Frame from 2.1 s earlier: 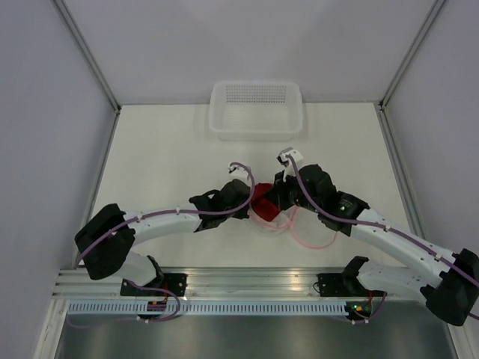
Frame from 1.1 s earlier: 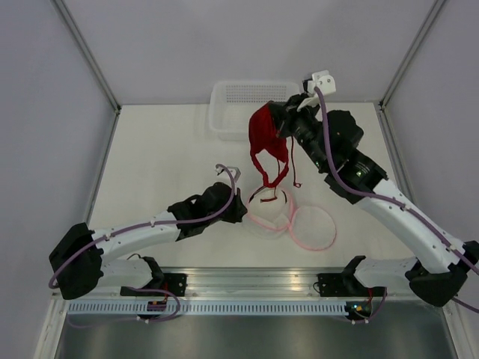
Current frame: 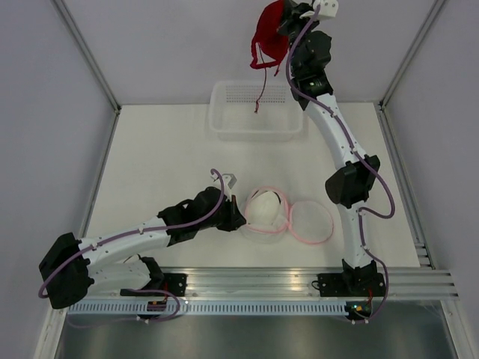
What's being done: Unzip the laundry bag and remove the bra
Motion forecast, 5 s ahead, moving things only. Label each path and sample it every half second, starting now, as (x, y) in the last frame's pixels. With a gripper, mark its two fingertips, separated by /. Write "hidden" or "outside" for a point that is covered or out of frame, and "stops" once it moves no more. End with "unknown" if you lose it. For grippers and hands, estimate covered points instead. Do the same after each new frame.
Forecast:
red bra: (271, 34) (268, 96) (257, 112) (253, 114) stops
white bra with black straps: (264, 209) (264, 209) (264, 209) (263, 209) (264, 210) (264, 211) (263, 210) (260, 216) (258, 223) (261, 224) (263, 223)
white mesh laundry bag with pink trim: (287, 218) (287, 218) (287, 218) (286, 218) (285, 218) (286, 217) (285, 215) (279, 220) (276, 230) (280, 236) (281, 236)
robot's right gripper: outside (272, 81)/(272, 81) (274, 89)/(292, 90) (306, 149)/(328, 155) (270, 196)/(286, 194) (265, 205)/(279, 202) (269, 201)/(269, 201) (260, 205)/(260, 205) (259, 219)/(259, 219) (257, 219)/(262, 215) (268, 214)/(277, 211)

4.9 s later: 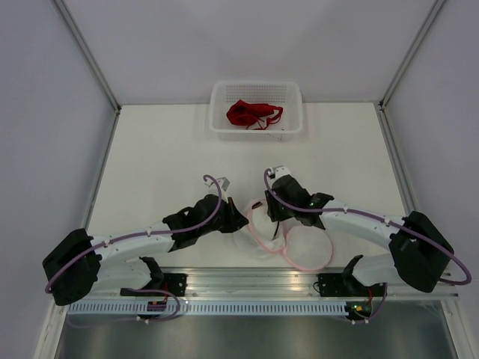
white bra with black straps: (263, 223) (259, 226) (261, 222) (266, 214) (262, 223) (266, 222) (263, 181) (251, 133) (245, 84) (255, 78) (272, 110)
white mesh laundry bag with pink trim: (281, 236) (277, 238) (272, 231) (272, 221) (274, 237) (279, 247) (288, 232) (289, 224) (287, 224) (282, 227) (279, 228)
robot's left gripper: (247, 220)/(247, 220) (247, 221)/(247, 221) (247, 220)/(247, 220) (248, 219)/(248, 219) (248, 220)/(248, 220) (248, 220)/(248, 220) (248, 220)/(248, 220) (247, 219)/(247, 219) (245, 221)/(245, 221) (239, 225)/(239, 225) (238, 227)/(238, 227)
robot's right gripper: (269, 213)/(277, 210) (262, 216)/(262, 216) (264, 214)/(264, 214) (273, 193)/(273, 193) (260, 221)/(260, 221) (275, 196)/(275, 196) (279, 156)/(279, 156) (280, 103)/(280, 103) (267, 48)/(267, 48) (268, 63)/(268, 63) (256, 114)/(277, 111)

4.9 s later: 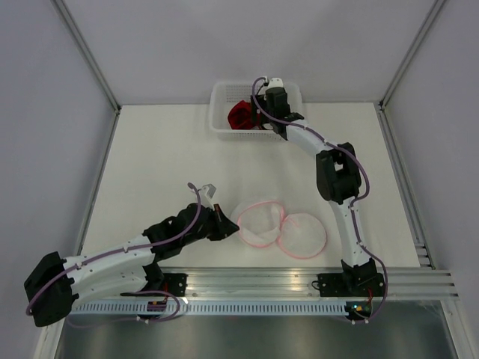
white mesh laundry bag with pink trim: (279, 228) (279, 228) (274, 229) (266, 223) (252, 219) (252, 219) (253, 218) (259, 207) (280, 183) (271, 184) (249, 196)
robot's left gripper: (238, 227)/(238, 227) (237, 227)/(237, 227) (228, 221)/(228, 221) (227, 200)/(227, 200) (217, 201)/(217, 201) (221, 206)/(221, 206) (222, 209)/(222, 209) (235, 215)/(235, 215) (240, 221)/(251, 217) (229, 219)/(239, 215) (219, 220)/(230, 215)
robot's right gripper: (255, 113)/(275, 111) (289, 83)/(316, 85) (307, 175)/(333, 182) (299, 209)/(324, 218) (290, 229)/(310, 239) (282, 230)/(294, 237) (285, 234)/(291, 237) (299, 210)/(299, 210) (329, 177)/(329, 177) (308, 176)/(308, 176) (262, 193)/(262, 193)

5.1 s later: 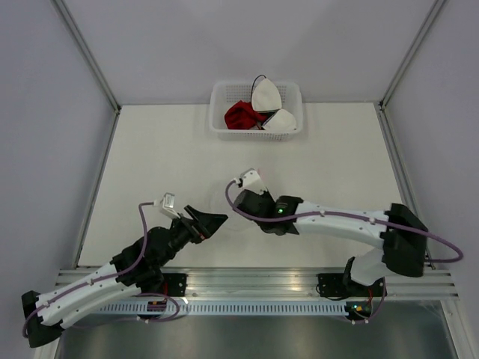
white mesh laundry bag with pink trim: (241, 200) (241, 200) (243, 199) (244, 199) (247, 200) (244, 195) (196, 156) (145, 118) (125, 108) (127, 113) (127, 113)
robot's left gripper: (215, 220)/(226, 215) (214, 221)/(228, 216) (245, 202)/(268, 200) (233, 206)/(258, 204) (231, 213)/(254, 213) (246, 212)/(246, 212) (201, 166)/(201, 166) (147, 136)/(147, 136) (118, 127)/(132, 110) (159, 154)/(175, 138) (221, 180)/(241, 179)
robot's right gripper: (262, 208)/(266, 206) (255, 211)/(262, 207) (287, 206)/(298, 203) (293, 210)/(304, 209) (293, 212)/(304, 210) (293, 213)/(304, 211) (293, 216)/(303, 214) (291, 217)/(301, 215) (284, 217)/(301, 214) (279, 208)/(304, 205) (272, 199)/(297, 196)

